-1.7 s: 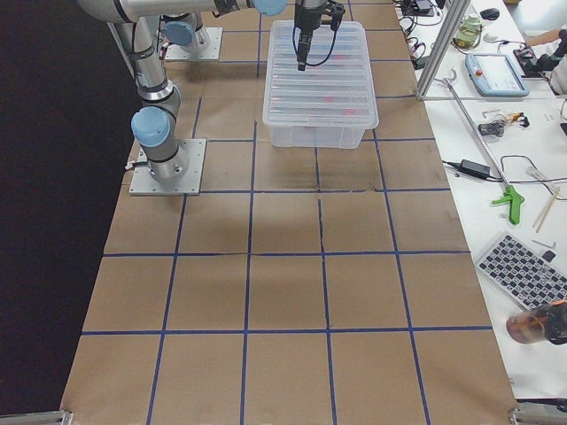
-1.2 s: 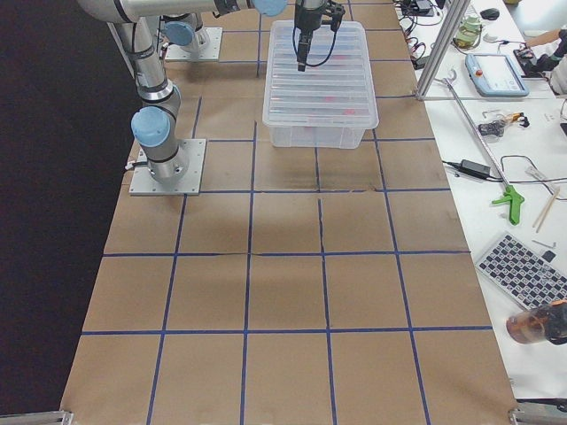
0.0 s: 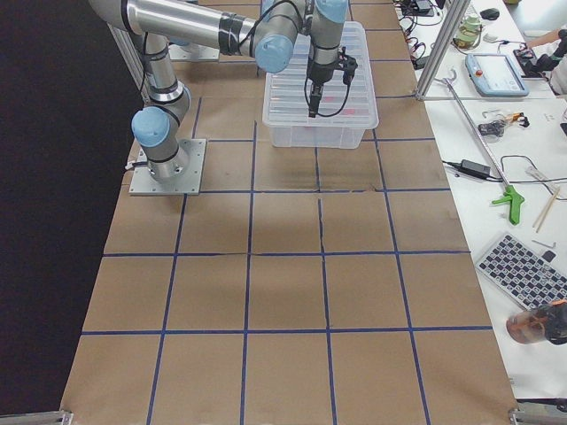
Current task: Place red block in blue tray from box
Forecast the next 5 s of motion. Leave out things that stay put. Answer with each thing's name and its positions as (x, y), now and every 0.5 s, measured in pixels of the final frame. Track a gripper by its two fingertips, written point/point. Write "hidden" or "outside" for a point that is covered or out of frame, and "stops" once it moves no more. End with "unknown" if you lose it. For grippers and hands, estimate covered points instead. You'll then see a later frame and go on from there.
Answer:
clear ribbed plastic lid: (320, 72) (320, 72) (320, 72) (320, 73) (320, 76) (320, 82) (321, 88) (320, 94) (320, 99) (319, 104) (319, 108)
robot's left gripper: outside outside outside outside outside outside outside outside outside (320, 3)/(299, 3) (321, 23)/(301, 22)
robot's right gripper: (315, 97)/(312, 116) (309, 114)/(307, 133) (307, 119)/(307, 138) (306, 123)/(306, 142) (306, 129)/(305, 148) (307, 135)/(306, 155) (308, 141)/(308, 160) (307, 149)/(306, 169) (305, 157)/(305, 178) (304, 162)/(304, 184) (302, 167)/(302, 189)

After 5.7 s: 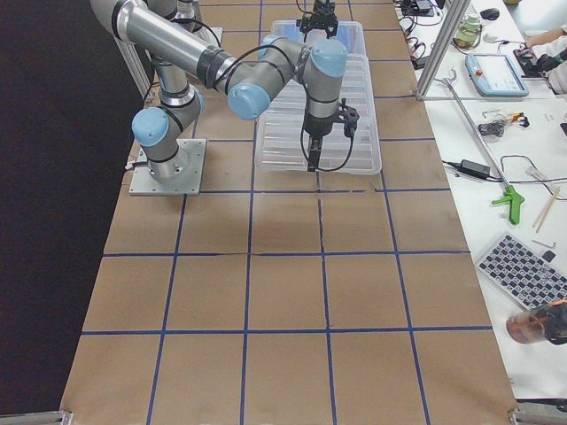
robot's left gripper: (325, 42)/(305, 40) (325, 54)/(306, 52) (325, 63)/(306, 62) (320, 68)/(311, 67) (323, 62)/(315, 62) (323, 49)/(315, 49) (320, 23)/(312, 23) (316, 3)/(308, 2) (319, 6)/(312, 5) (319, 24)/(312, 23) (314, 32)/(307, 32)
robot's right gripper: (313, 148)/(312, 170) (322, 97)/(320, 116) (320, 61)/(316, 78) (315, 51)/(311, 69) (312, 49)/(309, 67) (310, 50)/(307, 67) (303, 51)/(300, 68) (302, 53)/(298, 70) (308, 72)/(305, 90) (313, 112)/(309, 132) (311, 157)/(308, 179)

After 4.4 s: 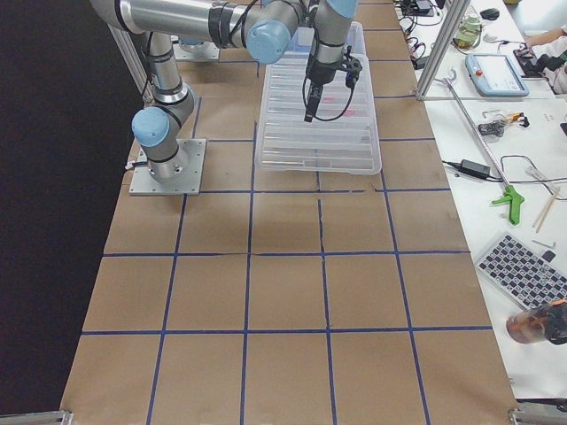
clear ribbed plastic lid: (318, 111) (318, 111) (318, 111) (318, 111) (319, 110) (319, 107) (318, 102) (318, 95) (318, 88) (318, 82) (318, 78)
robot's left gripper: (320, 20)/(313, 19) (315, 31)/(308, 31) (313, 34)/(306, 34) (318, 29)/(302, 29) (315, 14)/(298, 14) outside outside outside outside outside outside
robot's right gripper: (312, 101)/(308, 120) (314, 146)/(311, 168) (302, 178)/(298, 200) (298, 181)/(293, 203) (299, 176)/(294, 199) (299, 171)/(294, 193) (297, 162)/(292, 185) (297, 154)/(295, 177) (298, 145)/(296, 167) (298, 137)/(296, 158) (298, 129)/(296, 150)

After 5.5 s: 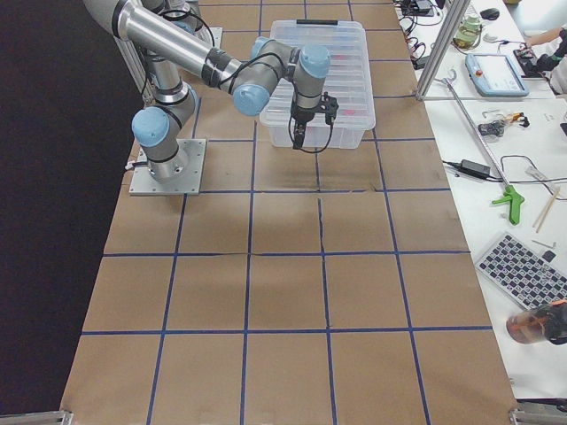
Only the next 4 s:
robot's right gripper: (298, 127)/(296, 147) (297, 125)/(295, 145) (296, 123)/(294, 144) (300, 120)/(298, 142) (311, 97)/(308, 118) (316, 58)/(312, 77) (304, 50)/(300, 68) stops

